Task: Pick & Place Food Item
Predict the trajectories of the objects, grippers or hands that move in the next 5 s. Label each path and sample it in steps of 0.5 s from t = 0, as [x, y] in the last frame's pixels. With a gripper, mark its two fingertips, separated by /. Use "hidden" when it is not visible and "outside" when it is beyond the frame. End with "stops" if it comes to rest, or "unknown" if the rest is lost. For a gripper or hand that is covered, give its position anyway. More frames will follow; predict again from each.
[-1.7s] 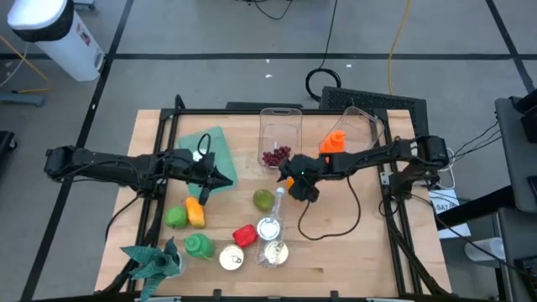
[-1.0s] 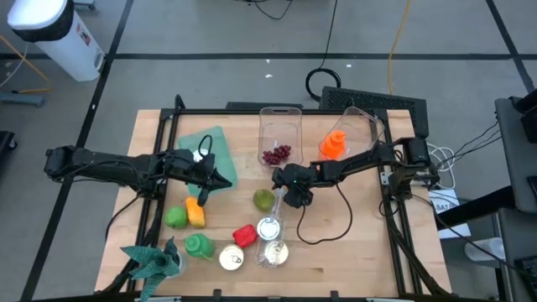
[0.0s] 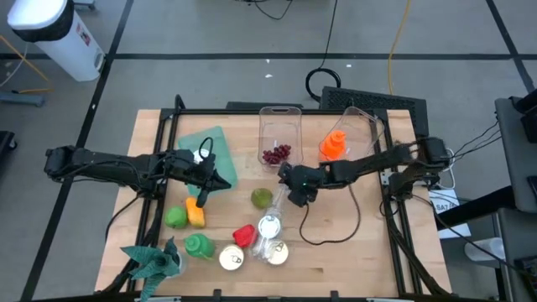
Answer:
clear plastic bottle with white cap: [269, 226] [286, 157] [297, 112] [287, 167] [283, 184] [285, 202] [284, 202] [283, 200] [282, 197] [276, 189] [270, 179]
robot's left gripper: [231, 187]/[231, 188] [231, 190]/[231, 191] [231, 192]/[231, 193] [234, 186]/[233, 187] [236, 177]/[235, 183] [254, 153]/[252, 169] [293, 164]/[289, 180] [300, 174]/[297, 189] [301, 176]/[298, 186] [293, 176]/[289, 187] [288, 161]/[286, 174]
robot's right gripper: [284, 186]/[280, 182] [314, 122]/[315, 115] [342, 97]/[344, 89] [322, 133]/[320, 128] [309, 140]/[307, 138] [295, 155]/[295, 157] [293, 155]/[292, 156] [294, 152]/[293, 153] [294, 149]/[293, 150] [304, 132]/[312, 121] [303, 147]/[299, 131]

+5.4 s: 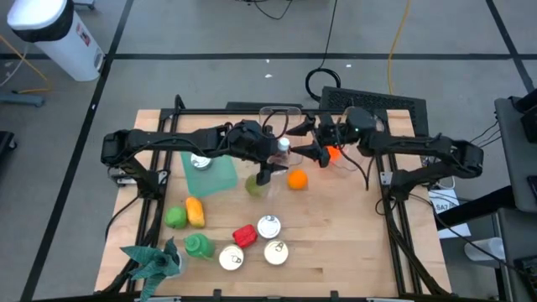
clear plastic bottle with white cap: [273, 172] [275, 166] [276, 165] [280, 160] [309, 130] [344, 111] [351, 125] [350, 134] [350, 137] [353, 137] [357, 136]
robot's left gripper: [288, 153]/[288, 166] [290, 147]/[290, 161] [289, 147]/[289, 161] [285, 140]/[287, 163] [263, 148]/[264, 166] [253, 162]/[253, 175] [247, 166]/[247, 169] stops
robot's right gripper: [292, 147]/[287, 132] [284, 146]/[279, 133] [280, 144]/[278, 137] [285, 137]/[283, 130] [311, 114]/[312, 106] [368, 74]/[374, 68] [355, 97]/[361, 92] [350, 114]/[356, 110] [349, 116]/[357, 111] [351, 115]/[363, 109] [354, 115]/[371, 105]

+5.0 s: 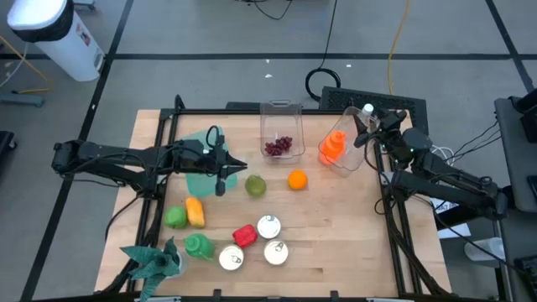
robot's left gripper: [248, 164]/[248, 167] [247, 165]/[247, 167] [226, 151]/[226, 151] [226, 151]/[226, 152] [226, 151]/[226, 152] [226, 157]/[226, 158] [226, 157]/[227, 159] [227, 155]/[227, 157] [245, 172]/[245, 173] [254, 176]/[254, 187] [253, 176]/[253, 185]
robot's right gripper: [354, 115]/[371, 105] [357, 111]/[370, 94] [315, 151]/[314, 150] [304, 167]/[304, 166] [300, 167]/[300, 167] [300, 167]/[300, 167] [300, 170]/[300, 170] [282, 177]/[282, 177] [295, 164]/[295, 164] [318, 163]/[318, 163] [320, 163]/[320, 163]

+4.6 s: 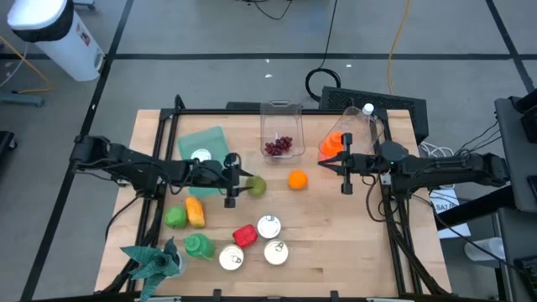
round olive-green fruit: [256, 185] [256, 185] [256, 185] [256, 185] [256, 185] [264, 189] [273, 193] stops
robot's left gripper: [254, 176]/[254, 187] [253, 176]/[253, 184] [253, 175]/[254, 184] [254, 177]/[255, 184] [254, 178]/[255, 183] [256, 180]/[256, 180] [270, 165]/[270, 165] [274, 177]/[273, 182] [279, 189]/[275, 202] [277, 186]/[274, 196] [276, 185]/[274, 191]

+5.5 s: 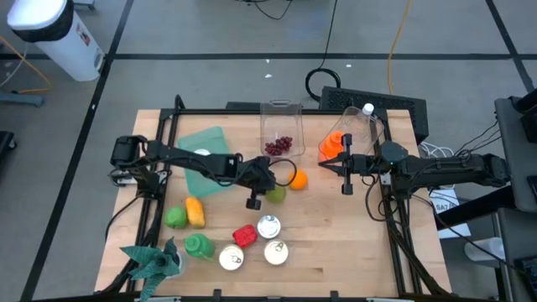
round olive-green fruit: [275, 193] [289, 169] [274, 116] [276, 127] stops
robot's left gripper: [275, 188]/[275, 188] [286, 163]/[286, 163] [274, 112]/[274, 112] [278, 122]/[278, 122] [278, 122]/[279, 124] [276, 120]/[278, 129] [232, 132]/[232, 133] [205, 140]/[205, 140] [210, 144]/[210, 144] stops
robot's right gripper: [319, 164]/[319, 164] [319, 163]/[319, 163] [319, 163]/[319, 163] [319, 163]/[319, 163] [319, 163]/[319, 163] [319, 163]/[319, 163] [319, 164]/[319, 164] [319, 164]/[319, 164] [310, 165]/[310, 165] [301, 163]/[301, 163] [293, 176]/[293, 175]

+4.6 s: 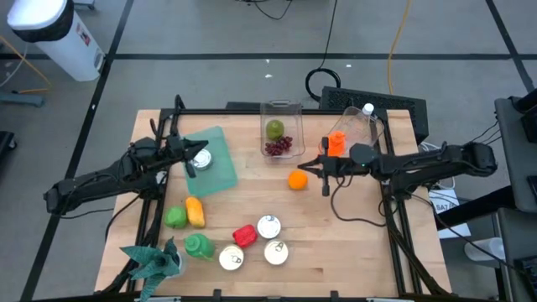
silver pull-tab can: [268, 226] [268, 226] [268, 226] [268, 226] [268, 225] [268, 216] [268, 207] [268, 202] stops
robot's right gripper: [298, 166]/[298, 166] [292, 180]/[292, 180] [287, 206]/[287, 206] [285, 202]/[285, 202] [275, 216]/[275, 216] [270, 219]/[270, 219] [271, 193]/[271, 193] [268, 197]/[267, 192] [267, 195]/[267, 187] [268, 192]/[268, 187] [269, 191]/[269, 191]

